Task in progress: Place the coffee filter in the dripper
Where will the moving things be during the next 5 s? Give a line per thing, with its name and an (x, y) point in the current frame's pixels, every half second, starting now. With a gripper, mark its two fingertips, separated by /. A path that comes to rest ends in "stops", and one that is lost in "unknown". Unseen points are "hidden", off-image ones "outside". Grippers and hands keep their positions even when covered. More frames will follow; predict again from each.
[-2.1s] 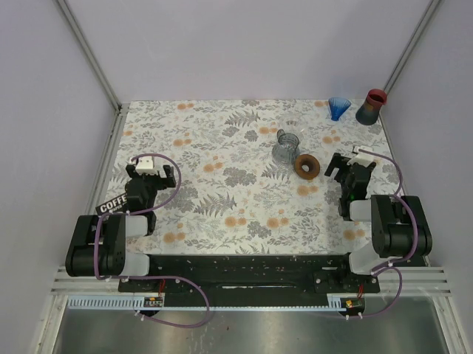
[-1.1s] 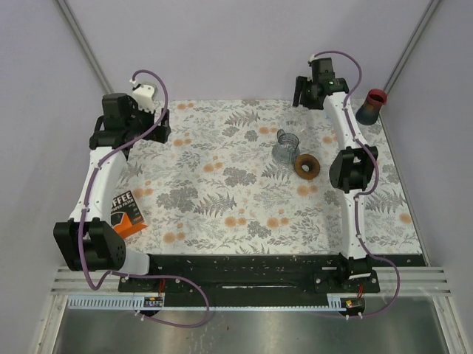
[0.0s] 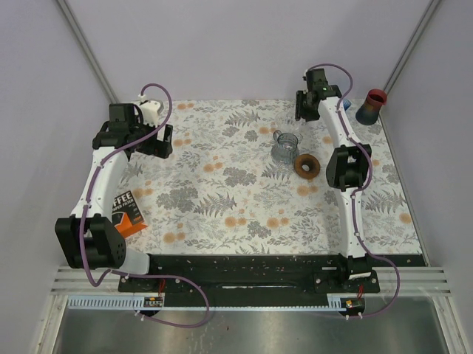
glass carafe: (285, 148) (285, 148) (282, 150) (264, 161) (243, 178) stops
robot's left gripper: (148, 143)/(171, 150) (148, 145)/(171, 152) (148, 145)/(171, 153) (148, 145)/(171, 153) (148, 147)/(171, 154) (148, 147)/(171, 155) (148, 149)/(171, 156) (148, 151)/(171, 158) (147, 151)/(170, 159) (145, 151)/(168, 159) (143, 152)/(166, 161)
robot's right gripper: (297, 120)/(307, 120) (296, 120)/(312, 119) (294, 141)/(298, 141) (267, 151)/(267, 151) (246, 165)/(246, 164) (246, 135)/(260, 121) (325, 91)/(346, 96) (331, 114)/(349, 119) (328, 102)/(347, 107) (326, 90)/(345, 94) (329, 99)/(340, 105)

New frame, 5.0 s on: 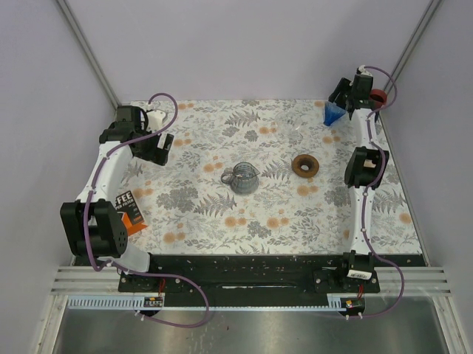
brown wooden ring: (305, 166) (305, 166) (305, 166) (305, 166) (305, 166) (302, 167) (275, 142) (256, 156) (246, 166) stops
blue cone dripper: (333, 114) (331, 133) (331, 153) (332, 158) (332, 158) (332, 158) hidden hidden (332, 158) (332, 158) hidden
robot's left gripper: (143, 152)/(166, 161) (142, 150)/(165, 159) (142, 149)/(166, 158) (143, 150)/(166, 159) (144, 151)/(167, 159) (147, 151)/(170, 159) (171, 135)/(191, 145) (223, 143)/(237, 153) (241, 159)/(245, 161) (236, 161)/(237, 161) (236, 161)/(237, 161)
robot's right gripper: (329, 98)/(340, 103) (322, 118)/(326, 120) (317, 140)/(323, 142) (293, 148)/(311, 148) (294, 171)/(306, 169) (292, 171)/(296, 169) (274, 151)/(278, 145) (252, 181)/(251, 173) (250, 183)/(249, 176) (245, 173)/(249, 157) (244, 159)/(261, 150)

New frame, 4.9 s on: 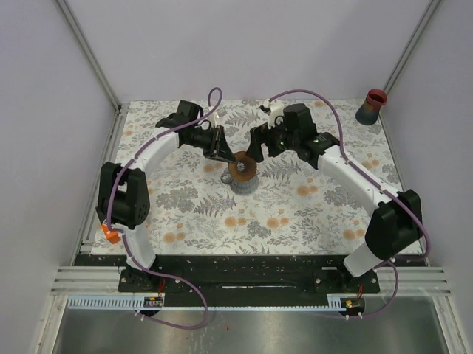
blue cone dripper: hidden (332, 158) hidden (332, 158) (332, 158) (332, 158) (332, 158) (330, 159) (323, 157) (298, 147) (253, 146)
robot's left gripper: (235, 161)/(236, 161) (237, 160)/(238, 160) (217, 149)/(232, 149) (197, 143)/(215, 143) (198, 143)/(216, 143) (195, 143)/(212, 145) (192, 146)/(209, 148) stops
robot's right gripper: (247, 154)/(264, 144) (248, 167)/(256, 162) (251, 162)/(257, 159) (249, 169)/(254, 165) (242, 165)/(256, 156) (314, 129)/(339, 132) (341, 144)/(358, 157) (338, 153)/(348, 167) (333, 161)/(333, 161) (308, 129)/(308, 129) (249, 140)/(249, 140)

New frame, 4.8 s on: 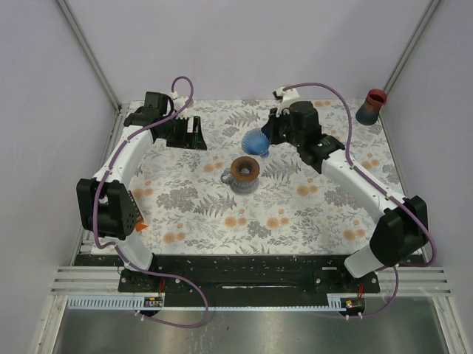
blue cone dripper: (256, 143) (246, 151) (240, 159) stops
robot's left gripper: (189, 147)/(206, 148) (201, 148)/(216, 151) (216, 154)/(229, 157) (224, 158)/(232, 159) (227, 161)/(232, 162) (228, 161)/(233, 162) (228, 161)/(233, 162) (224, 159)/(231, 161) (211, 144)/(227, 149) (193, 137)/(211, 144) (181, 155)/(199, 162)
robot's right gripper: (263, 129)/(263, 129) (244, 144)/(244, 144) (246, 146)/(246, 146) (248, 148)/(248, 148) (247, 148)/(247, 148) (248, 150)/(248, 150) (248, 150)/(248, 150) (243, 151)/(253, 150) (268, 106)/(287, 106) (320, 103)/(342, 108) (328, 108)/(348, 115)

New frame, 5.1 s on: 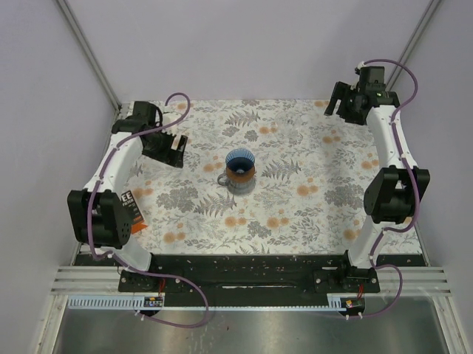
orange and black coffee filter box: (126, 215) (126, 215) (126, 215) (126, 214) (127, 213) (150, 201) (160, 182) (167, 173) (168, 169) (171, 169) (174, 170)
brown paper coffee filter: hidden hidden hidden hidden hidden (152, 197) (159, 182) (167, 174) (168, 170) (170, 169) (171, 169)
robot's left gripper: (162, 159)/(182, 166) (122, 187)/(148, 187) (115, 200)/(142, 196) (116, 209)/(135, 208) (122, 204)/(122, 204) (141, 190)/(141, 190) (152, 173)/(152, 173) (156, 165)/(156, 165) (158, 161)/(158, 161) (161, 162)/(161, 162) (164, 162)/(164, 162)
robot's right gripper: (325, 113)/(345, 120) (320, 114)/(338, 120) (303, 125)/(323, 129) (304, 126)/(323, 130) (304, 124)/(324, 128) (253, 129)/(271, 124) (187, 159)/(195, 152) (167, 167)/(171, 164) (170, 171)/(175, 169) (169, 170)/(178, 166) (176, 169)/(176, 169)

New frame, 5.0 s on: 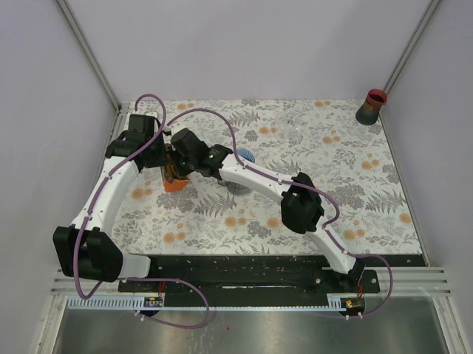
orange and black coffee filter box: (174, 170) (173, 169) (168, 169) (151, 176) (149, 184) (156, 182) (171, 177) (177, 183) stops
brown paper coffee filter: (171, 169) (174, 166) (180, 158) (199, 144) (223, 138) (234, 136) (235, 136) (235, 137) (232, 137) (226, 132) (225, 125)
robot's left gripper: (164, 162)/(164, 162) (161, 162)/(161, 162) (157, 162)/(157, 162) (138, 161)/(138, 161) (151, 171)/(151, 171) (159, 174)/(159, 174) (166, 167)/(166, 167) (159, 169)/(172, 173) (160, 123)/(184, 128) (197, 128)/(215, 133) (210, 126)/(220, 125)
robot's right gripper: (176, 169)/(176, 169) (176, 162)/(176, 162) (177, 152)/(177, 152) (204, 131)/(204, 131) (226, 138)/(226, 138) (235, 138)/(235, 138) (237, 137)/(237, 137) (237, 137)/(237, 137) (236, 144)/(236, 144) (236, 141)/(236, 141) (235, 139)/(235, 139)

